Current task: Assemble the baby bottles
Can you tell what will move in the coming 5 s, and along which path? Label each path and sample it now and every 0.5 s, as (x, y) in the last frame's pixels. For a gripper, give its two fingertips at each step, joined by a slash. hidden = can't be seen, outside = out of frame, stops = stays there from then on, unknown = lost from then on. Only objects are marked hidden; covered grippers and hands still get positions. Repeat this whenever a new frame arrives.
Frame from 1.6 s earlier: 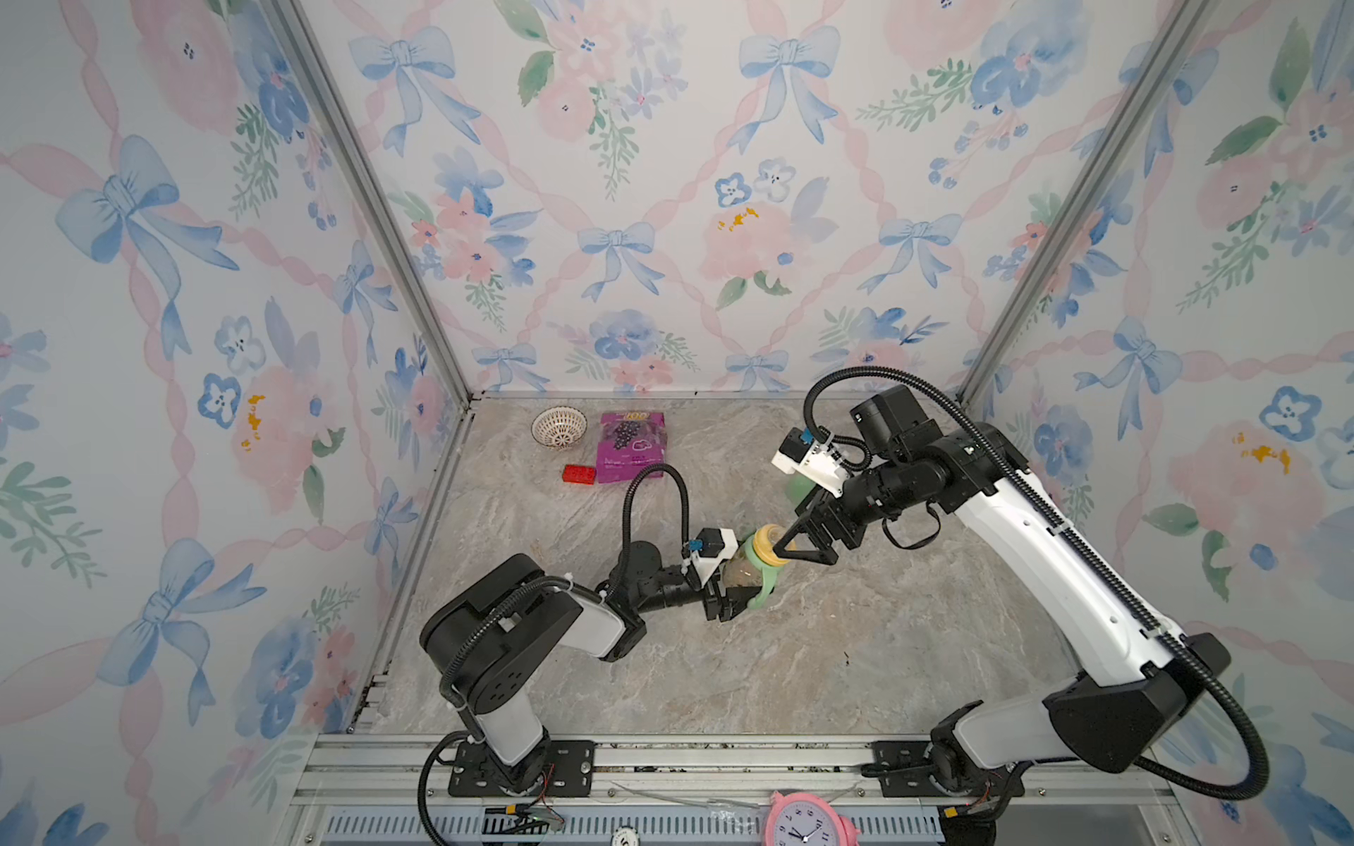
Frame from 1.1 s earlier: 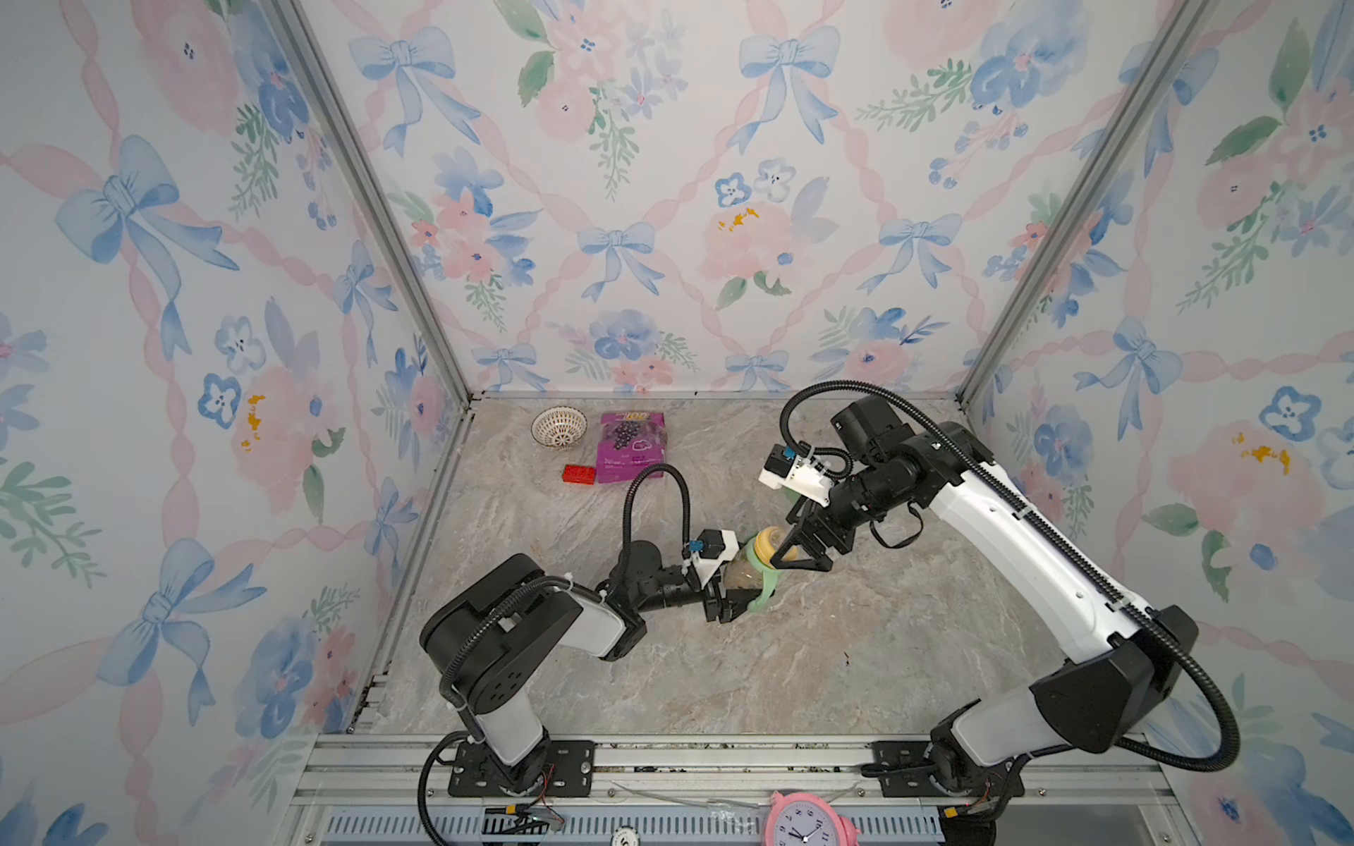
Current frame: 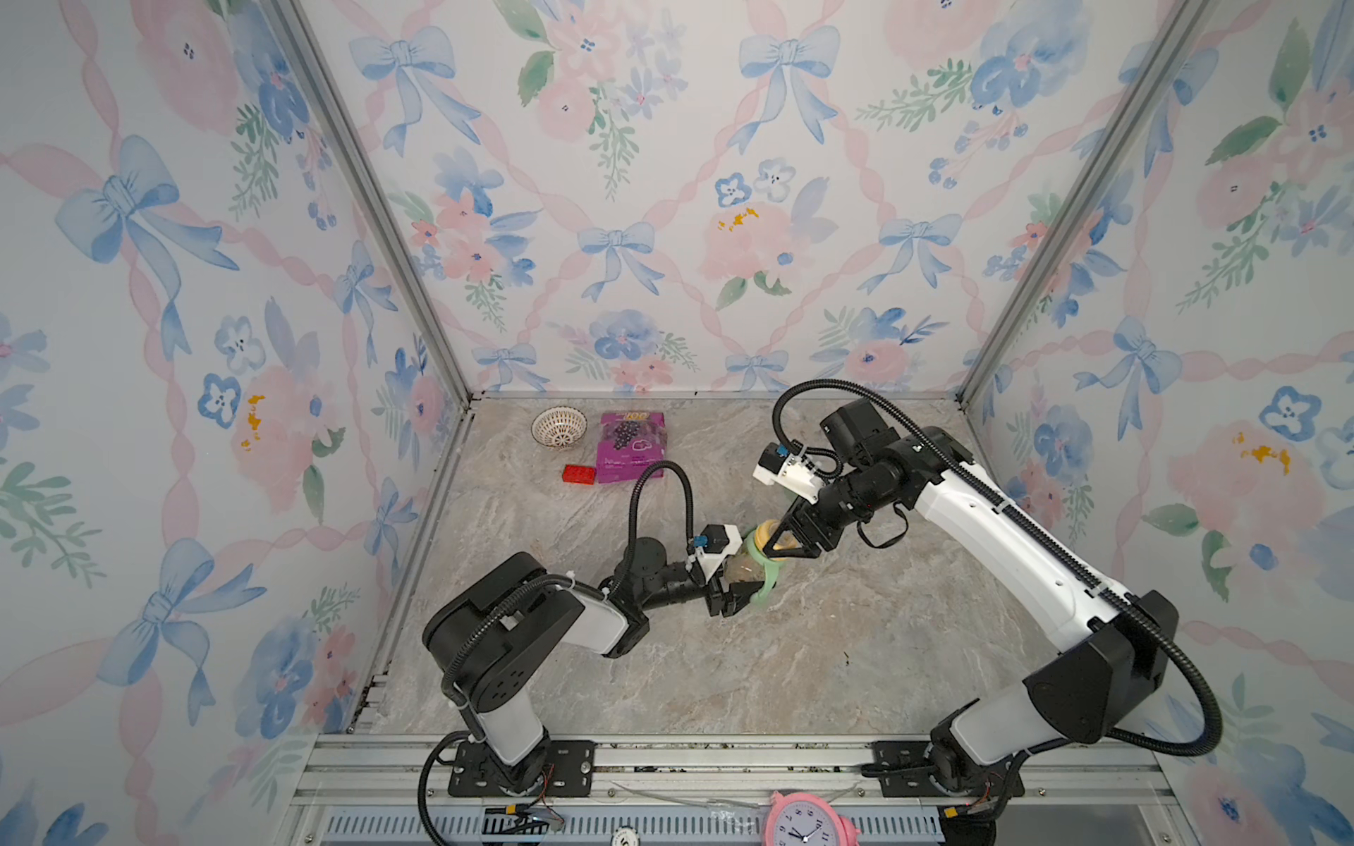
robot's left gripper: (759, 545)/(774, 583) (740, 522)/(765, 555) (749, 532)/(769, 570) (764, 550)/(776, 590) (766, 549)/(778, 589) (762, 545)/(776, 583) (728, 517)/(753, 549) (753, 531)/(770, 569) (762, 549)/(774, 588) (763, 549)/(774, 588) (756, 533)/(777, 569)
robot's right gripper: (767, 551)/(780, 531) (760, 486)/(794, 520) (793, 475)/(830, 479) (782, 564)/(797, 524) (776, 563)/(789, 529) (771, 551)/(785, 531) (780, 467)/(807, 504) (798, 510)/(831, 491) (778, 558)/(794, 521) (771, 561)/(784, 531) (763, 534)/(784, 526)

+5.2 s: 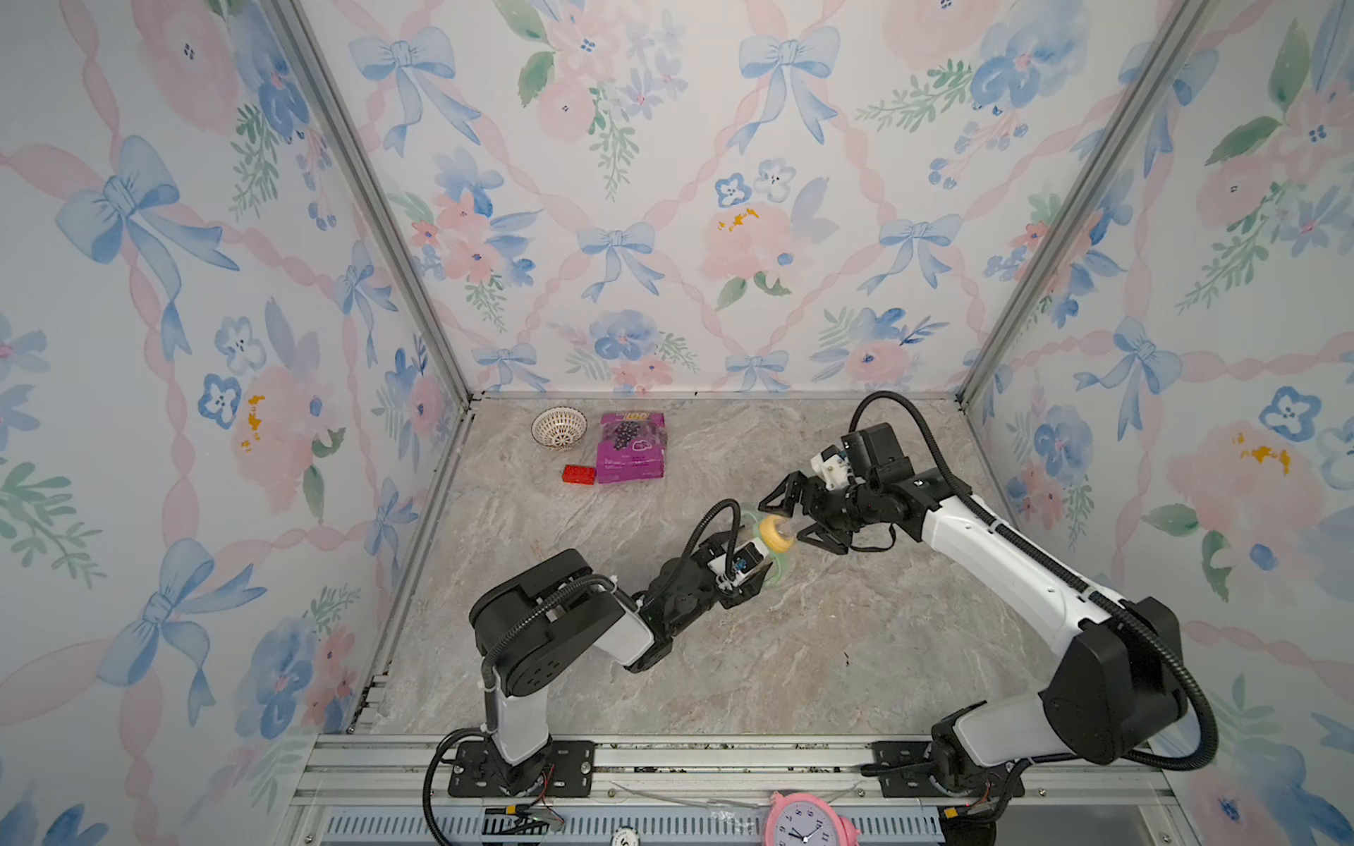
baby bottle with yellow collar and green handles: (764, 546) (741, 536) (724, 533) (723, 544) (723, 544) (728, 547) (742, 556) (754, 564) stops
translucent green bottle cap: hidden hidden (800, 489) (800, 489) (806, 489) (823, 492) (820, 497) (805, 511) (796, 527) (788, 540) (785, 544)
robot's left gripper: (745, 528)/(769, 561) (728, 513)/(756, 544) (724, 522)/(746, 559) (720, 532)/(741, 568) (717, 533)/(740, 568) (718, 536)/(741, 570) (740, 544)/(758, 582) (751, 546)/(767, 585) stops
robot's right gripper: (760, 506)/(797, 534) (835, 443)/(867, 480) (792, 486)/(836, 490) (786, 487)/(821, 488) (790, 486)/(820, 487) (804, 498)/(830, 499) (819, 480)/(842, 482) (792, 518)/(812, 517) (781, 541)/(799, 538) (774, 543)/(794, 541) (770, 551)/(792, 548)

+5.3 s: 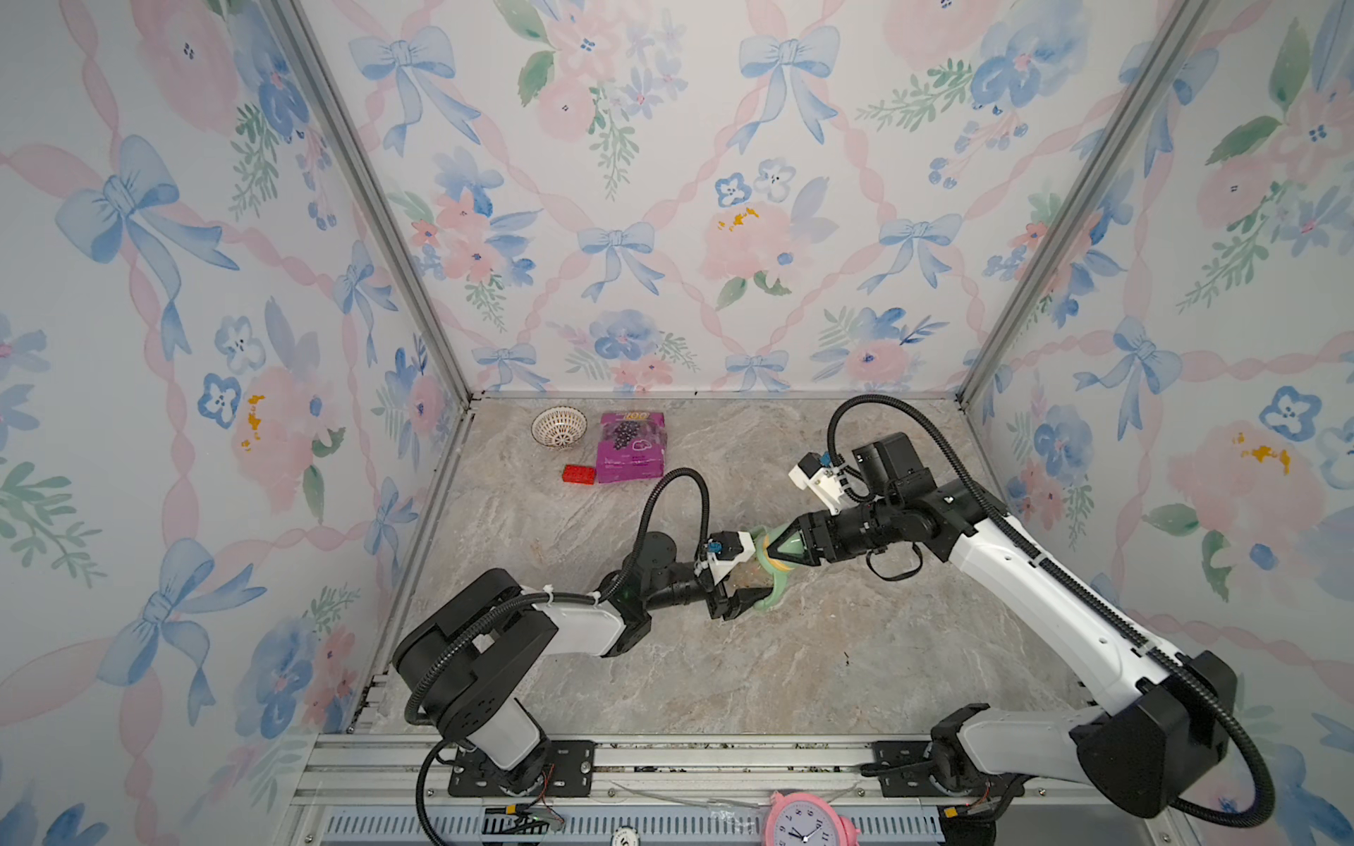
baby bottle with yellow collar and green handles: (757, 569) (762, 575) (762, 580) (757, 586) (757, 589) (755, 593) (752, 601) stops
translucent green bottle cap: (783, 544) (785, 552) (781, 556) (772, 563) (770, 568) (766, 574) (759, 585) (755, 594) hidden hidden hidden
robot's left gripper: (762, 550)/(777, 590) (767, 555)/(781, 594) (764, 563)/(778, 601) (760, 572)/(775, 608) (758, 574)/(774, 609) (757, 567)/(780, 611) (743, 575)/(767, 624) (726, 587)/(753, 638) (716, 591)/(744, 639) stops
robot's right gripper: (769, 553)/(791, 549) (769, 559)/(793, 555) (764, 567)/(788, 563) (756, 575)/(783, 571) (752, 575)/(779, 571) (753, 584)/(781, 579) (750, 598)/(778, 587) (740, 602)/(769, 588) stops

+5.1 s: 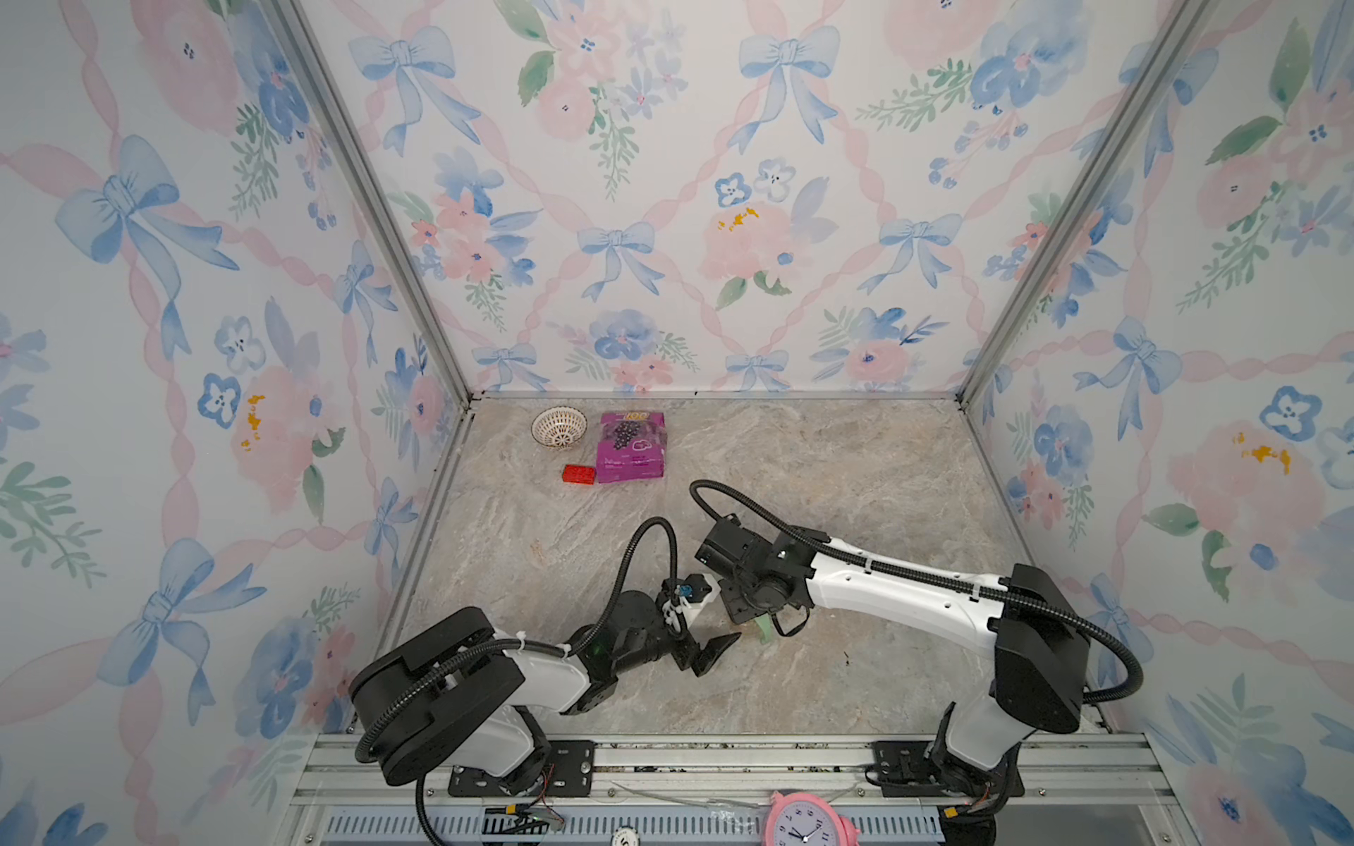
robot's left gripper: (709, 590)/(739, 636) (708, 591)/(739, 636) (708, 592)/(738, 637) (708, 592)/(738, 638) (709, 588)/(739, 634) (702, 590)/(734, 636) (700, 588)/(732, 633) (698, 589)/(730, 633) (698, 586)/(731, 632) (508, 497)/(566, 486) (505, 540)/(561, 533)
robot's right gripper: (735, 608)/(766, 594) (736, 606)/(768, 594) (734, 602)/(771, 591) (736, 609)/(783, 596) (737, 598)/(793, 585) (731, 601)/(782, 582) (734, 606)/(785, 583) (732, 610)/(782, 589) (719, 573)/(771, 554) (908, 503)/(964, 516) (875, 518)/(926, 523)

